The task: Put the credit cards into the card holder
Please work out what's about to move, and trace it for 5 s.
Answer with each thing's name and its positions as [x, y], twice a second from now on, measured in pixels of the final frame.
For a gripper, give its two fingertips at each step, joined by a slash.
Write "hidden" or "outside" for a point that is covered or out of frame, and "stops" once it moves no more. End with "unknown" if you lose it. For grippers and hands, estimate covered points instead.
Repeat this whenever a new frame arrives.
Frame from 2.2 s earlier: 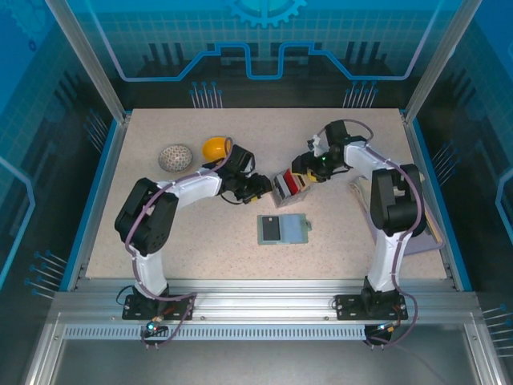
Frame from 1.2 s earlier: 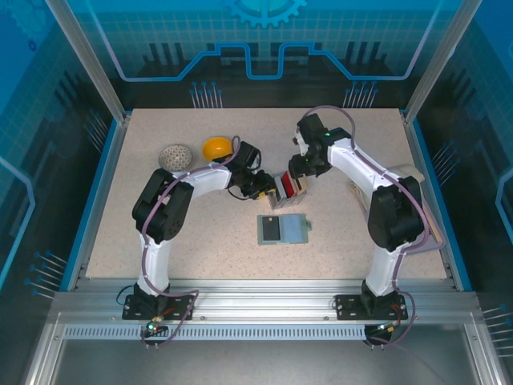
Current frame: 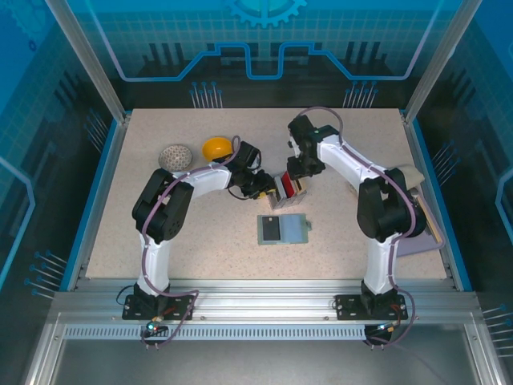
gold credit card with black stripe: [296, 183] [296, 183] [296, 183] [297, 182] [298, 182] [297, 179] [298, 171] [294, 164] [293, 162] [298, 165] [300, 182]
robot's left gripper: [267, 194]/[273, 190] [267, 193]/[273, 190] [267, 193]/[273, 190] [267, 193]/[273, 190] [268, 193]/[273, 190] [267, 193]/[273, 190] [260, 190]/[271, 183] [278, 168]/[286, 158] [285, 161]/[286, 161] [287, 162]/[288, 160] [254, 196]/[264, 190]
robot's right gripper: [295, 176]/[307, 173] [296, 181]/[308, 177] [298, 179]/[308, 176] [299, 178]/[305, 175] [301, 175]/[305, 174] [302, 170]/[303, 169] [305, 168]/[305, 168] [298, 163]/[298, 163] [298, 161]/[300, 162] [300, 161]/[300, 161] [300, 198]/[300, 198]

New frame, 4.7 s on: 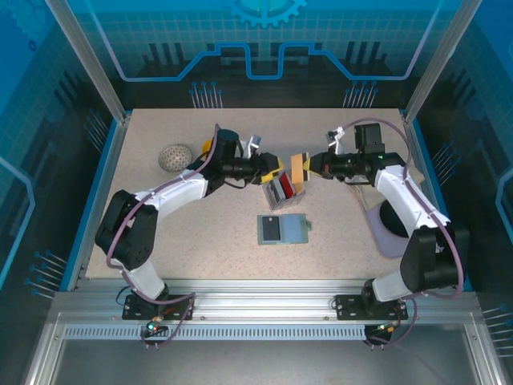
gold credit card with black stripe: [300, 168] [301, 192] [302, 216] [299, 224] [290, 224] [281, 223] [274, 224] [301, 222] [296, 224] [292, 224] [287, 223]
robot's left gripper: [277, 173]/[283, 167] [249, 215]/[260, 209] [249, 229]/[261, 224] [250, 232]/[260, 228] [251, 232]/[258, 229] [252, 232]/[258, 230] stops
robot's right gripper: [305, 167]/[305, 167] [297, 213]/[297, 213] [300, 220]/[300, 220] [302, 223]/[302, 223] [287, 221]/[287, 221] [283, 220]/[283, 220] [277, 220]/[277, 220] [300, 219]/[300, 219] [298, 223]/[298, 223] [292, 221]/[292, 221] [282, 218]/[282, 218]

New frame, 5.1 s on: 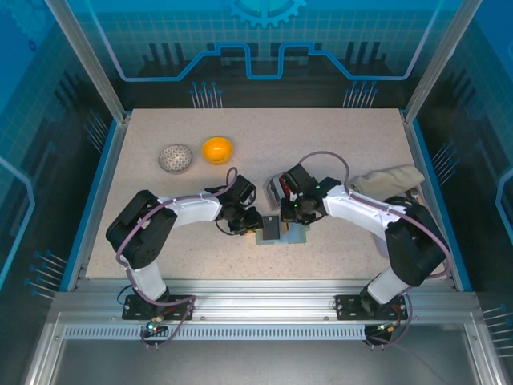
gold credit card with black stripe: [285, 222] [301, 222] [292, 221] [282, 220] [277, 219] [277, 216] [277, 214] [281, 226] [279, 226] [275, 226] [272, 226]
robot's left gripper: [255, 231]/[260, 229] [255, 231]/[260, 229] [255, 231]/[260, 229] [255, 231]/[260, 229] [255, 231]/[260, 229] [247, 231]/[256, 228] [237, 225]/[251, 220] [250, 229]/[261, 225] stops
robot's right gripper: [287, 218]/[287, 218] [301, 219]/[301, 219] [291, 219]/[291, 219] [283, 218]/[283, 218] [277, 218]/[277, 218] [271, 219]/[271, 219] [274, 208]/[274, 208] [285, 224]/[285, 224] [283, 224]/[283, 224] [279, 223]/[279, 223] [275, 224]/[275, 225]

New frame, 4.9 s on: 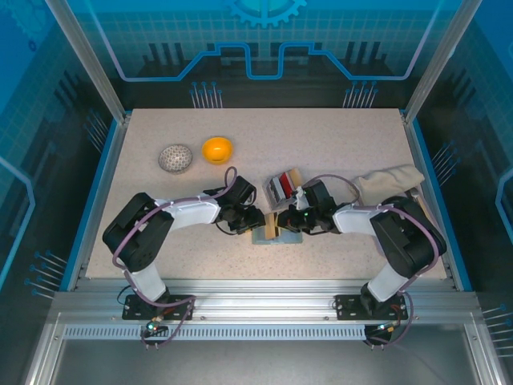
robot's left gripper: [252, 229]/[262, 225] [252, 229]/[261, 226] [252, 229]/[260, 226] [252, 229]/[260, 226] [252, 229]/[259, 226] [253, 229]/[260, 227] [253, 229]/[259, 227] [253, 230]/[259, 227] [250, 232]/[257, 228] [246, 216]/[256, 211] [248, 201]/[257, 194]
robot's right gripper: [276, 224]/[277, 225] [272, 225]/[273, 225] [276, 227]/[276, 227] [271, 229]/[272, 229] [272, 227]/[273, 227] [268, 227]/[275, 231] [274, 231]/[277, 233] [271, 232]/[273, 233] [273, 227]/[277, 229] [286, 196]/[295, 196] [273, 186]/[281, 183]

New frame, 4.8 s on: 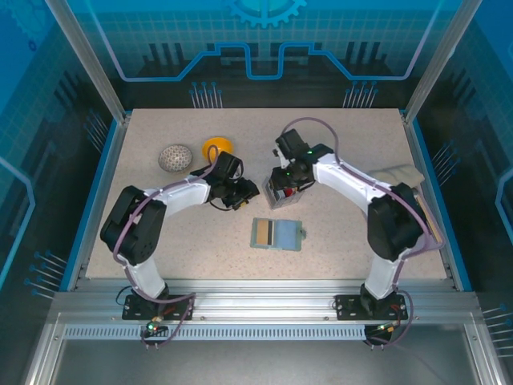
black credit card: [273, 190] [274, 190] [274, 191] [276, 190] [277, 190] [277, 189] [278, 189] [280, 188] [281, 185] [285, 181] [286, 180]
clear plastic box of cards: [283, 188] [284, 188] [285, 188] [285, 188] [286, 188] [287, 188] [287, 188] [289, 187] [293, 185] stops
robot's left gripper: [247, 202]/[256, 196] [250, 199]/[258, 191] [249, 201]/[257, 194] [249, 201]/[257, 194] [249, 201]/[257, 193] [249, 201]/[257, 193] [249, 201]/[257, 194] [249, 201]/[257, 194] [249, 201]/[257, 194] [248, 199]/[257, 191] [264, 185]/[271, 174]
robot's right gripper: [278, 184]/[286, 182] [272, 185]/[280, 181] [272, 188]/[281, 182] [275, 185]/[283, 180] [277, 182]/[282, 179] [275, 182]/[282, 178] [276, 186]/[284, 181] [279, 182]/[286, 178] [282, 180]/[284, 179] [283, 176]/[283, 176] [298, 177]/[298, 177]

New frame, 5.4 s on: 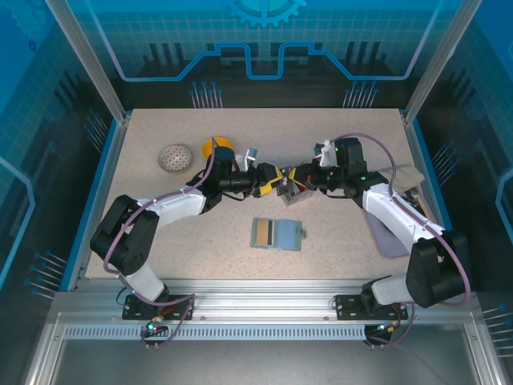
black credit card: [284, 181] [285, 180] [273, 214] [271, 229] [271, 231] [271, 232] [274, 231] [277, 231] [280, 232] [283, 233] [285, 233]
robot's left gripper: [276, 184]/[282, 176] [278, 180]/[279, 179] [268, 212]/[268, 212] [267, 226]/[267, 226] [267, 229]/[267, 229] [267, 229]/[267, 229] [269, 227]/[269, 227] [272, 230]/[272, 230] [276, 230]/[276, 230] [281, 230]/[284, 230] [275, 234]/[279, 232]
robot's right gripper: [291, 176]/[291, 176] [293, 179]/[293, 179] [292, 217]/[307, 220] [293, 232]/[309, 234] [298, 233]/[306, 234] stops

